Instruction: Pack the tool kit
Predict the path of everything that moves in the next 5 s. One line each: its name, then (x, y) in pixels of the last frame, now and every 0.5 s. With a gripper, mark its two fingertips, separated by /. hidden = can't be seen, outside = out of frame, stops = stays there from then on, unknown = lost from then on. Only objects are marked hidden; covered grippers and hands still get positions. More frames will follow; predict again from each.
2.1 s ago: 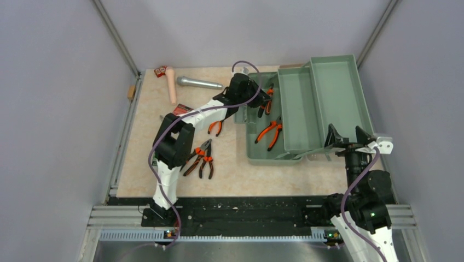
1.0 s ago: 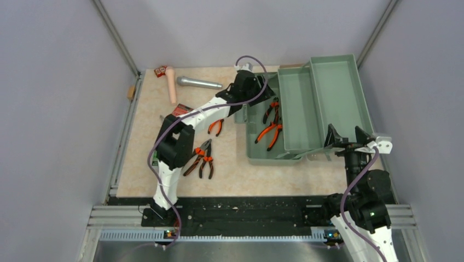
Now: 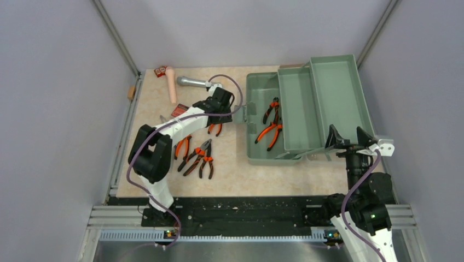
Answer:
small orange pliers: (216, 124) (216, 124) (217, 124) (223, 104) (255, 109) (263, 128) (262, 135) (260, 140) stops
robot's left gripper: (213, 120)/(226, 118) (217, 126)/(224, 125) (221, 125)/(221, 125) (226, 102)/(227, 102) (261, 112)/(261, 112) (269, 128)/(269, 128) (260, 134)/(271, 132) (240, 115)/(257, 112) (205, 146)/(226, 144) (206, 165)/(220, 163) (210, 170)/(215, 169)

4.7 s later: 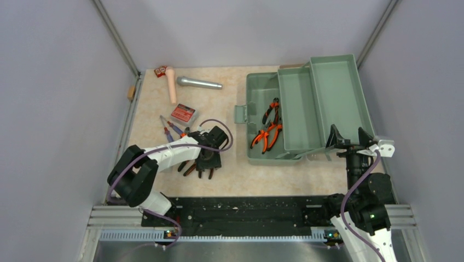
black and orange long-nose pliers: (207, 161) (209, 161) (234, 125) (256, 94) (262, 97) (263, 104) stops
large black and orange combination pliers: (196, 157) (196, 157) (196, 157) (196, 157) (196, 157) (196, 157) (196, 157) (196, 157) (196, 157) (206, 156) (224, 131)
robot's left gripper: (204, 170)/(216, 168) (214, 169)/(214, 169) (232, 129)/(233, 129) (261, 102)/(262, 101) (266, 102)/(267, 102) (260, 99)/(272, 96) (226, 101)/(243, 100) (198, 150)/(213, 150) (193, 162)/(205, 162) (210, 161)/(211, 161) (229, 135)/(230, 134)

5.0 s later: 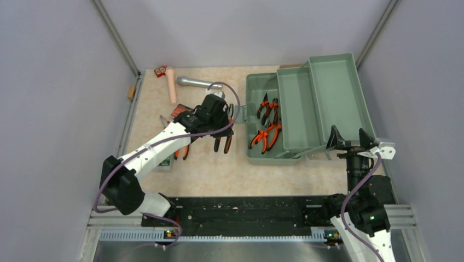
large black and orange combination pliers: (225, 129) (261, 119) (269, 129) (272, 135) stops
orange-handled pliers: (183, 143) (183, 143) (183, 143) (183, 143) (183, 143) (183, 143) (187, 143) (204, 134) (236, 108) (259, 96) (267, 108)
robot's left gripper: (230, 133)/(232, 133) (263, 121)/(265, 121) (272, 125)/(277, 124) (255, 115)/(269, 113) (200, 128)/(216, 125) (181, 143)/(194, 139) (187, 150)/(195, 147) (210, 147)/(211, 147) (240, 115)/(241, 115) (266, 103)/(267, 102) (268, 100)/(279, 97)

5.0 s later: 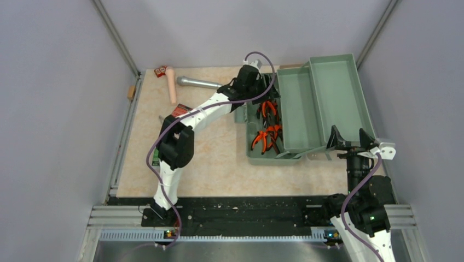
blue and red screwdriver: (168, 132) (168, 132) (168, 132) (168, 132) (168, 132) (169, 132) (177, 114) (217, 98) (262, 93) (290, 105) (300, 119)
robot's left gripper: (268, 99)/(279, 96) (239, 96)/(253, 92) (185, 113)/(199, 105) (162, 131)/(173, 123) (165, 140)/(171, 134) (169, 136)/(170, 136) (176, 117)/(177, 115) (218, 103)/(220, 102) (264, 99)/(266, 98) (291, 111)/(293, 110) (290, 118)/(299, 113)

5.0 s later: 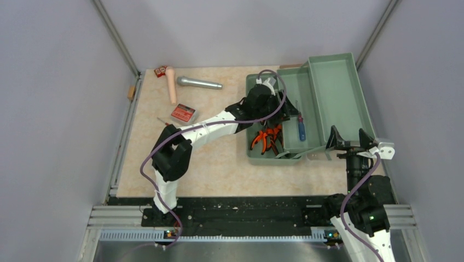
blue and red screwdriver: (300, 120) (294, 123) (288, 126) stops
shorter blue and red screwdriver: (171, 127) hidden hidden hidden (171, 127) (171, 125) (180, 117) (227, 109) (274, 103) (292, 119) (297, 126)
robot's left gripper: (289, 118)/(300, 113) (269, 107)/(283, 103) (202, 115)/(218, 105) (171, 130)/(185, 117) (171, 135)/(179, 128) (175, 133)/(177, 132) (183, 117)/(185, 115) (219, 106)/(221, 105) (272, 112)/(274, 111) (295, 126)/(298, 125) (289, 128)/(301, 124)

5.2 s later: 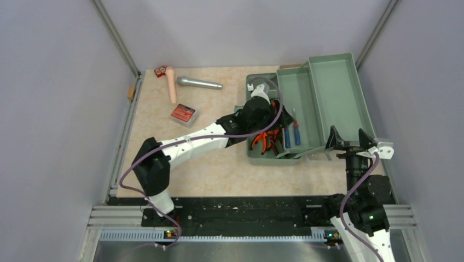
clear box with green label: hidden (162, 159) (162, 159) (167, 158) (183, 158) (187, 159) (188, 159) (191, 152) (203, 141) (221, 140) (228, 142)
robot's left gripper: (278, 122)/(292, 118) (215, 119)/(232, 114) (157, 148)/(175, 137) (153, 158)/(169, 145) (174, 158)/(192, 149) (176, 158)/(195, 150) (178, 159)/(197, 151) (181, 156)/(199, 150) (191, 132)/(211, 136) (217, 134)/(230, 150) (227, 130)/(237, 149)
robot's right gripper: (334, 125)/(360, 128) (334, 125)/(360, 128) (334, 125)/(360, 128) (334, 125)/(360, 128) (334, 125)/(360, 128) (334, 125)/(360, 128) (335, 126)/(361, 128) (336, 115)/(365, 114) (292, 111)/(312, 103) (256, 124)/(268, 119) (237, 130)/(248, 129)

